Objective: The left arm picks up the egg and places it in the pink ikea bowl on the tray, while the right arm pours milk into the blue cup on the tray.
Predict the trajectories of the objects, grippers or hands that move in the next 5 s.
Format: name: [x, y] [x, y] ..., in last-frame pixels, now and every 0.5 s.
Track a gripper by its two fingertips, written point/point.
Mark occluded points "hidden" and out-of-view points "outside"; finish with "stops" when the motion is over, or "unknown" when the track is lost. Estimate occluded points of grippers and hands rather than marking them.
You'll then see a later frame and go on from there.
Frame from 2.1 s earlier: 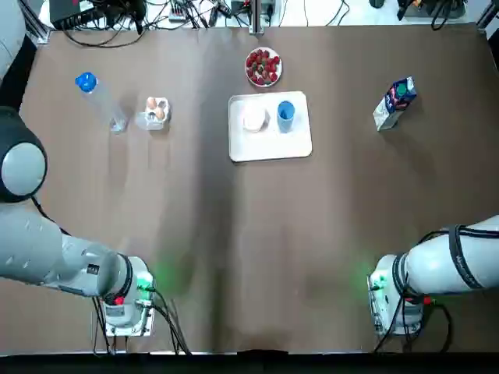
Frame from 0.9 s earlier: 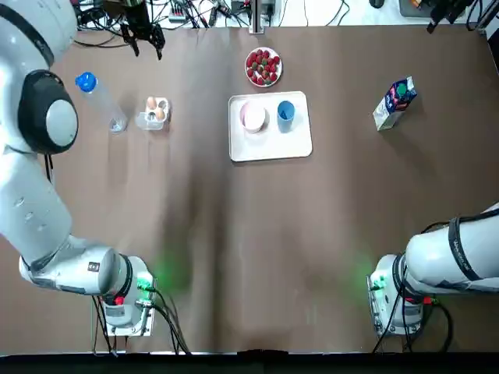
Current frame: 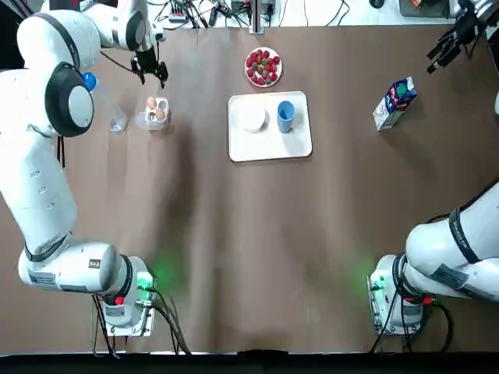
left gripper: [143, 84]/[163, 88] [144, 96]/[163, 100] [145, 96]/[163, 100] [146, 97]/[163, 101] [146, 98]/[163, 102] [147, 100]/[161, 103] stops
right gripper: [429, 72]/[428, 56] [423, 85]/[421, 68] [421, 94]/[416, 74] [417, 101]/[410, 78] [411, 108]/[404, 83] [408, 111]/[400, 88] [405, 114]/[398, 91] [402, 116]/[395, 94] [400, 119]/[393, 97] [399, 121]/[392, 99] [398, 123]/[391, 102]

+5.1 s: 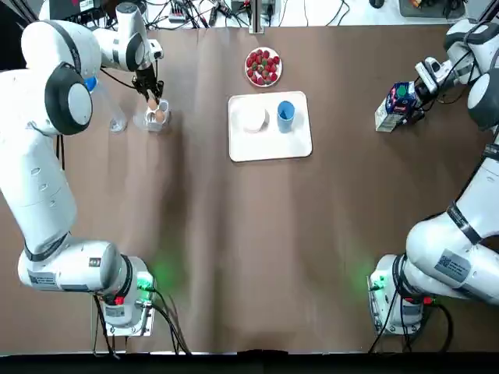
brown egg: [153, 104] [152, 100] [150, 93] [177, 93] [212, 103] [228, 110] [242, 116] [255, 122] stops
blue and white milk carton: [394, 106] [392, 102] [390, 96] [388, 78] [373, 62] [357, 66] [342, 74] [327, 81] [325, 86] [323, 90] [325, 92]
left gripper: [148, 102]/[158, 104] [147, 98]/[157, 101] [145, 92]/[155, 94] [171, 90]/[182, 91] [207, 103]/[217, 101] [219, 104]/[233, 99] [228, 104]/[246, 95] [237, 104]/[258, 91] [198, 79]/[221, 73] [156, 54]/[181, 55] [119, 31]/[146, 38]
right gripper: [398, 123]/[391, 103] [396, 118]/[389, 99] [393, 109]/[388, 92] [394, 92]/[388, 75] [382, 73]/[374, 58] [367, 76]/[360, 61] [352, 82]/[346, 66] [337, 88]/[332, 71] [335, 92]/[330, 75] [333, 95]/[329, 78] [335, 96]/[331, 79]

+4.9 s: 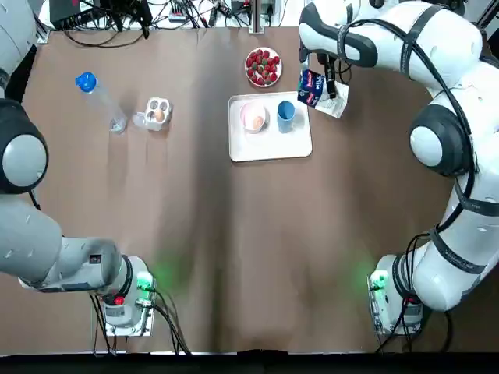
blue and white milk carton: [322, 93] [345, 84] [377, 74] [397, 75] [399, 84] [396, 91] [393, 94] [392, 98] [391, 101] [391, 103] [392, 105]
left gripper: [119, 31]/[147, 38] [113, 29]/[141, 36] [110, 28]/[138, 36] [107, 29]/[136, 37] [104, 30]/[133, 38] [102, 31]/[130, 37] stops
right gripper: [332, 97]/[328, 80] [356, 88]/[352, 72] [387, 81]/[381, 66] [404, 87]/[397, 71] [402, 98]/[397, 80] [398, 105]/[394, 88] [395, 108]/[391, 91] [392, 112]/[388, 93] [392, 114]/[388, 96] [394, 117]/[388, 96] [395, 119]/[388, 96]

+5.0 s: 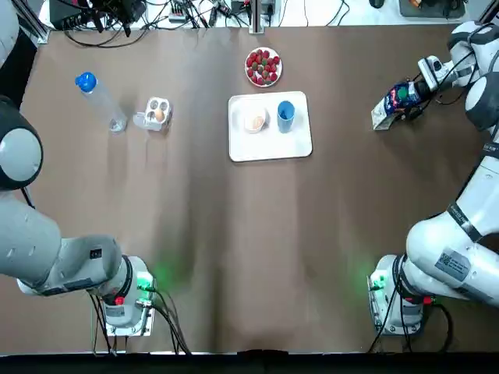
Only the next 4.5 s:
right gripper: [395, 119]/[388, 96] [396, 120]/[390, 95] [400, 121]/[394, 94] [405, 119]/[399, 91] [411, 110]/[406, 85] [415, 87]/[410, 69] [414, 63]/[413, 48] [411, 40]/[414, 25] [404, 28]/[405, 13] [400, 22]/[401, 6]

